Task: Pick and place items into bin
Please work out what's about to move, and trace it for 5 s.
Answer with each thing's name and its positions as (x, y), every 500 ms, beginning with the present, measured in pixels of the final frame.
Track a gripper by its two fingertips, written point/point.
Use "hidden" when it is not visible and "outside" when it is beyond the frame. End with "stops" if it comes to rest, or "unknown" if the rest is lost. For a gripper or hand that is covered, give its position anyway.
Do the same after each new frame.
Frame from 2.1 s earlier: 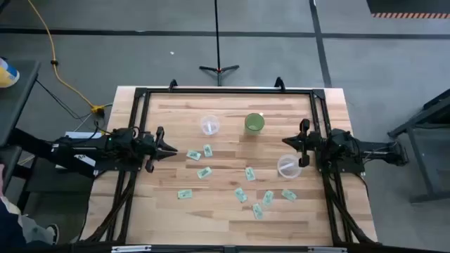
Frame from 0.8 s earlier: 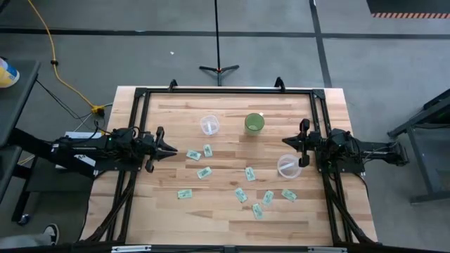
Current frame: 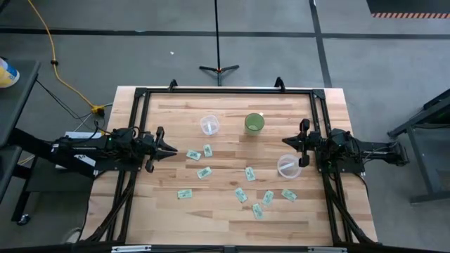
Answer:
robot's left gripper: (178, 150)/(177, 154) (178, 150)/(177, 154) (178, 150)/(177, 154) (178, 150)/(177, 154) (178, 150)/(177, 154) (178, 147)/(177, 151) (177, 135)/(177, 139) stops
robot's right gripper: (282, 140)/(282, 140) (282, 140)/(282, 140) (282, 140)/(282, 140) (282, 140)/(282, 140) (282, 140)/(282, 140) (284, 137)/(284, 137) (287, 131)/(288, 129) (284, 133)/(285, 124) (273, 139)/(273, 129) (266, 156)/(265, 147) (258, 161)/(259, 152)

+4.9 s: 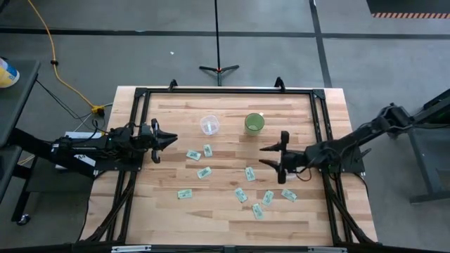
robot's right gripper: (259, 160)/(260, 151) (251, 167)/(251, 158) (247, 175)/(246, 165) (246, 180)/(245, 167) (248, 184)/(246, 171) (250, 183)/(247, 171) (250, 182)/(247, 171) (250, 180)/(249, 172) (251, 180)/(250, 176) (250, 178)/(250, 177) (256, 172)/(256, 172)

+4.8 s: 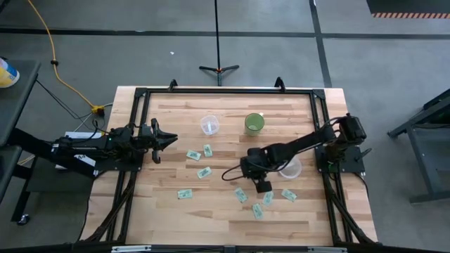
robot's right gripper: (252, 175)/(252, 175) (264, 171)/(264, 171) (276, 165)/(276, 165) (283, 167)/(283, 167) (289, 167)/(289, 167) (287, 167)/(288, 164) (269, 172)/(271, 166) (260, 188)/(259, 181) (266, 196)/(266, 190) stops

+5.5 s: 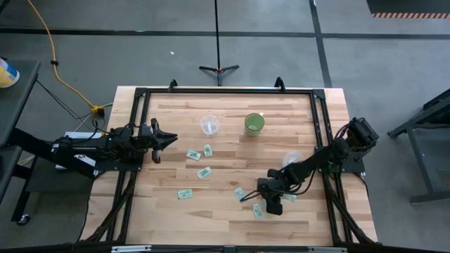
robot's right gripper: (268, 202)/(269, 196) (266, 198)/(266, 192) (263, 200)/(262, 191) (268, 206)/(265, 196) (269, 207)/(266, 198) (269, 205)/(268, 201) (269, 201)/(269, 201) (282, 178)/(282, 178) (292, 164)/(292, 164) (291, 159)/(291, 156) (290, 165)/(292, 156)

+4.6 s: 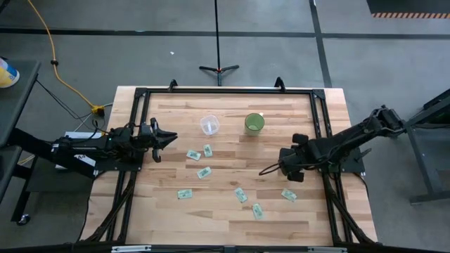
robot's right gripper: (290, 160)/(291, 155) (291, 166)/(292, 156) (291, 170)/(293, 160) (289, 169)/(291, 158) (292, 168)/(292, 156) (294, 172)/(296, 160) (287, 182)/(290, 172) (284, 195)/(287, 185) (286, 197)/(289, 186) (286, 199)/(288, 188) (287, 199)/(288, 194)

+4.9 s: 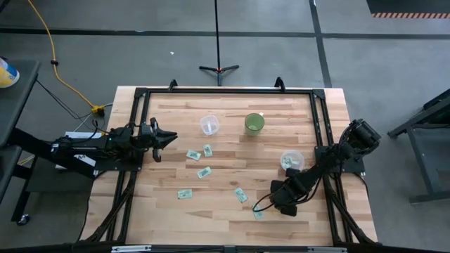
robot's right gripper: (287, 200)/(288, 193) (293, 197)/(293, 196) (290, 171)/(290, 171) (291, 157)/(291, 157) (292, 159)/(292, 158) (289, 160)/(290, 153) (250, 190)/(248, 181) (254, 209)/(252, 200) (257, 214)/(254, 205) (261, 215)/(259, 210) (262, 213)/(262, 212)

